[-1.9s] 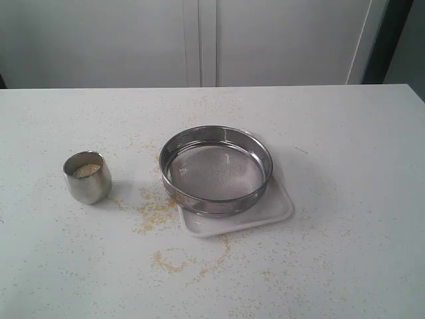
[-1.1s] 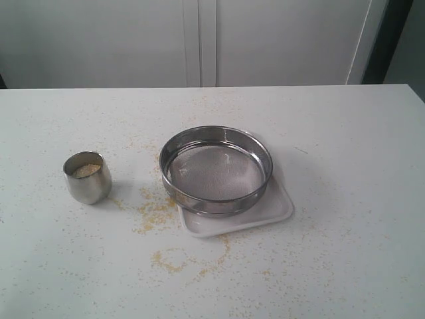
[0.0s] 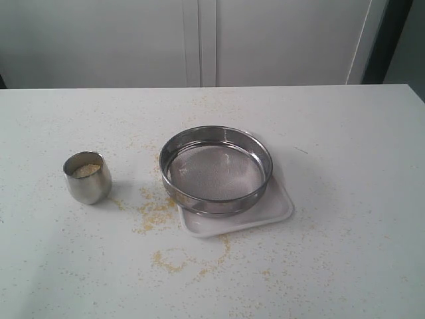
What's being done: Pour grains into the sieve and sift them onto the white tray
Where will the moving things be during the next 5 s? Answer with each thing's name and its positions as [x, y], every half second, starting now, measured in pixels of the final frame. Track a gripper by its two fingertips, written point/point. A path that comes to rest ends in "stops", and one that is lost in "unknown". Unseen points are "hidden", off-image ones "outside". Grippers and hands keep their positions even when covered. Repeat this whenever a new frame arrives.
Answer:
robot's left gripper: outside outside outside outside outside [44, 193]/[47, 194] [53, 201]/[59, 203] [36, 181]/[83, 194] [57, 169]/[99, 181] [81, 161]/[119, 174] [83, 164]/[120, 177]

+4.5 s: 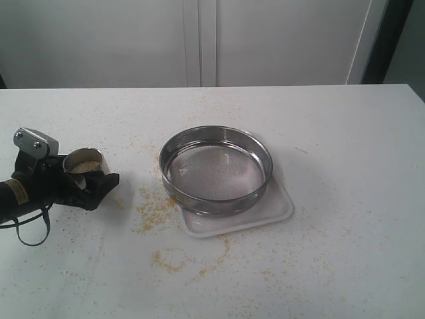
small steel cup: [87, 175] [86, 174] [86, 174] [88, 166] [95, 148] [102, 129] [120, 107] [146, 94] [164, 104] [178, 114] [177, 122]
robot's left gripper: [81, 161]/[119, 174] [83, 164]/[120, 177] [86, 165]/[116, 175] [86, 165]/[116, 175] [86, 146]/[116, 156] [77, 127]/[112, 135] [118, 97]/[156, 112] [127, 92]/[166, 110] [138, 80]/[176, 105] [171, 99]/[199, 133] [176, 94]/[191, 137]

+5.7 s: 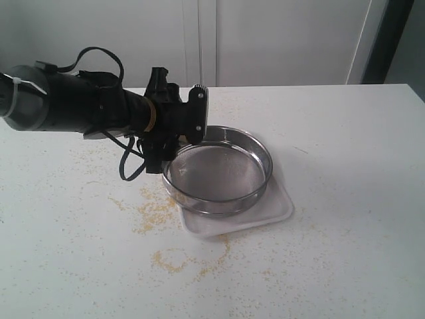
small steel cup: [175, 128] [179, 119] [184, 124] [184, 124] [181, 123] [181, 120] [183, 116] [187, 116] [183, 112] [188, 109] [190, 104]
robot's left gripper: [181, 102]/[185, 147] [186, 89]/[187, 135] [202, 100]/[191, 144] [198, 101]/[186, 145] [193, 101]/[181, 145] [193, 100]/[179, 143] [197, 93]/[181, 135] [200, 95]/[185, 136] [199, 92]/[179, 132] [202, 91]/[181, 130] [215, 88]/[187, 124]

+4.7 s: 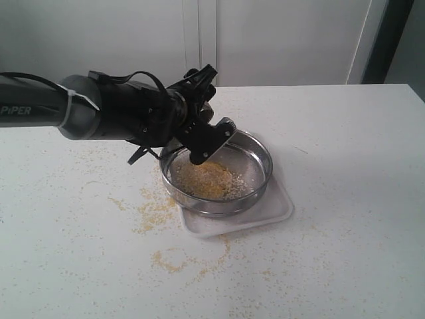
small steel cup: [190, 106] [190, 102] [189, 97] [190, 96] [192, 99] [194, 101] [190, 97] [173, 86] [138, 72] [102, 75] [84, 108]
robot's left gripper: [208, 88]/[182, 125] [213, 84]/[184, 118] [216, 81]/[185, 114] [213, 77]/[181, 110] [220, 82]/[186, 114] [225, 87]/[193, 121] [196, 72]/[184, 118] [170, 60]/[187, 107] [126, 58]/[165, 91] [81, 72]/[128, 82] [72, 106]/[116, 109]

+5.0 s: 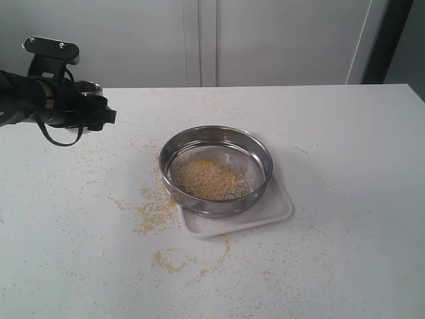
small steel cup: [83, 107] [96, 115] [108, 124] [108, 133] [108, 143] [108, 149] stops
robot's left gripper: [71, 106]/[115, 109] [91, 111]/[130, 115] [105, 122]/[141, 123] [102, 137]/[137, 138] [101, 143]/[136, 144] [101, 144]/[136, 149] [104, 144]/[139, 150] [100, 145]/[142, 152] [95, 110]/[140, 117] [90, 111]/[111, 114] [84, 121]/[87, 121]

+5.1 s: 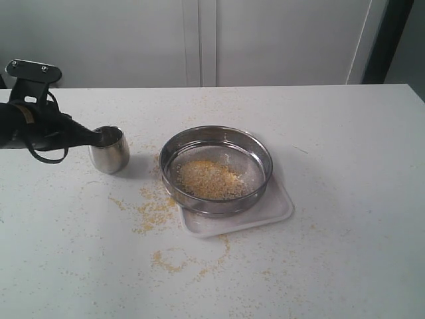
robot's left gripper: [79, 126]/[82, 126] [50, 158]/[52, 158] [48, 180]/[51, 179] [43, 186]/[46, 185] [32, 179]/[35, 178] [18, 176]/[21, 175] [3, 183]/[6, 182] outside/[1, 202] stops

